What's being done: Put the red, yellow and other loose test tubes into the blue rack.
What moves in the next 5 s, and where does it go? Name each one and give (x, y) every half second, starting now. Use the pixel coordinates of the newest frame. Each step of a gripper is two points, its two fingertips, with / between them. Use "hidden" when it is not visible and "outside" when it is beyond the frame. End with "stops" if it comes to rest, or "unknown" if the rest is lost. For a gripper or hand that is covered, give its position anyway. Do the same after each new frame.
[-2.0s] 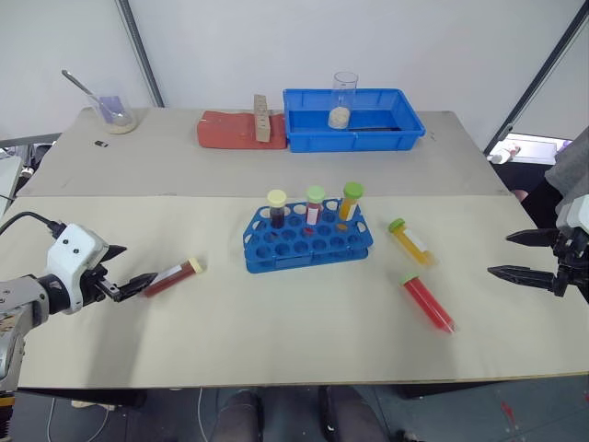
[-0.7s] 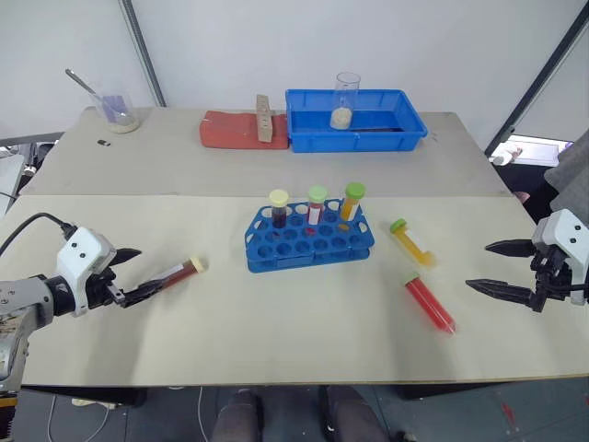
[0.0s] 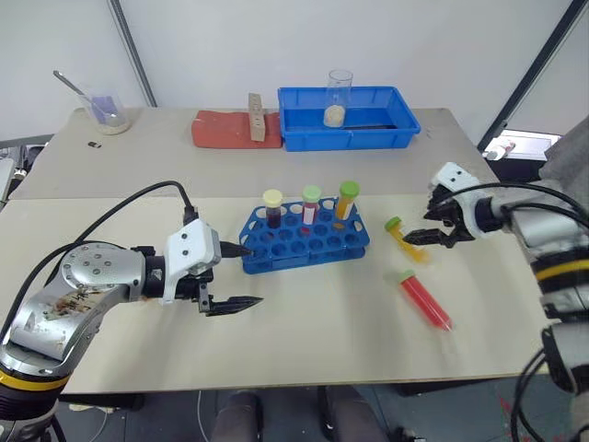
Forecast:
yellow test tube with green cap: (408, 240) (409, 238) (393, 229) (367, 214) (355, 213) (350, 214) (350, 216) (355, 224) (354, 230) stops
left gripper: (254, 252)/(264, 298) (259, 255)/(268, 301) (263, 250)/(272, 294) (269, 241)/(278, 282) (271, 239)/(282, 280) (273, 242)/(283, 283) (276, 235)/(289, 276) (282, 225)/(298, 264) (283, 230)/(297, 271) (284, 250)/(294, 296) (292, 264)/(299, 312)
right gripper: (422, 217)/(402, 239) (409, 225)/(395, 238) (393, 216)/(378, 227) (373, 198)/(353, 207) (362, 198)/(343, 205) (356, 199)/(336, 204) (358, 202)/(337, 206) (365, 211)/(341, 213) (387, 231)/(357, 242) (412, 258)/(385, 276) (420, 271)/(397, 286)

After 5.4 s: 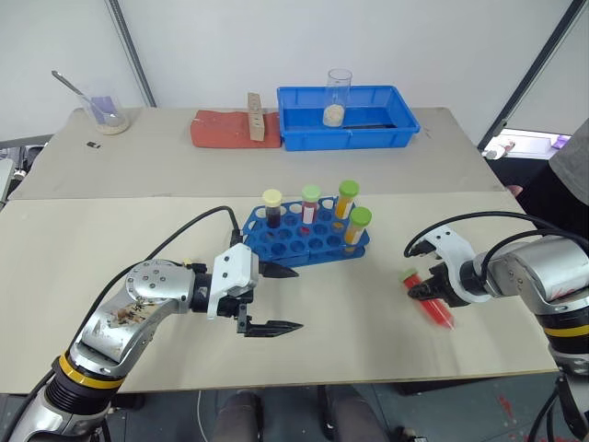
red test tube with green cap: (428, 299) (367, 253) (316, 216) (314, 218) (313, 224) (314, 237) (314, 237) (320, 237) stops
brown test tube with cream cap: (164, 280) hidden (164, 280) (164, 280) (164, 280) (164, 280) (164, 280) (170, 276) (215, 253) (259, 230) (281, 220)
left gripper: (299, 275)/(304, 325) (275, 258)/(284, 304) (261, 241)/(273, 284) (262, 239)/(275, 283) (261, 234)/(274, 277) (248, 227)/(265, 266) (168, 240)/(178, 277) (172, 261)/(183, 295) (217, 239)/(228, 265) (263, 218)/(274, 236) (286, 206)/(297, 219)
right gripper: (425, 281)/(407, 294) (371, 235)/(349, 245) (325, 200)/(301, 206) (323, 206)/(301, 210) (321, 212)/(299, 215) (325, 215)/(294, 231) (306, 262)/(294, 301) (298, 276)/(291, 319) (316, 274)/(307, 315) (334, 272)/(323, 311) (346, 263)/(332, 301)

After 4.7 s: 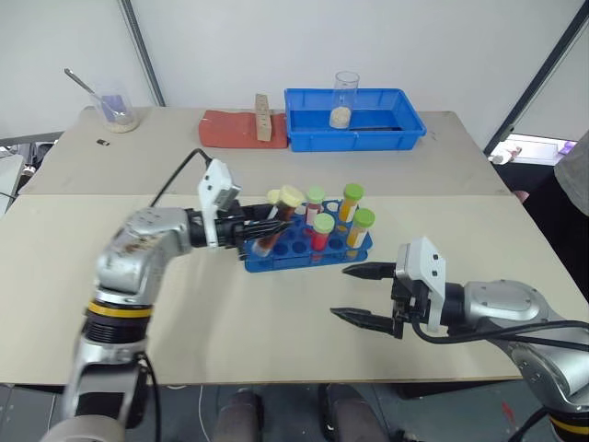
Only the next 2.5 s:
brown test tube with cream cap: (277, 221) (285, 220) (293, 223) (287, 229) (283, 239) (284, 239)
left gripper: (281, 209)/(292, 224) (289, 206)/(301, 218) (293, 211)/(307, 222) (283, 218)/(304, 231) (247, 226)/(276, 254) (209, 226)/(234, 262)
right gripper: (341, 271)/(329, 309) (348, 261)/(334, 299) (353, 261)/(336, 296) (359, 245)/(338, 278) (374, 238)/(353, 271) (390, 234)/(373, 269)

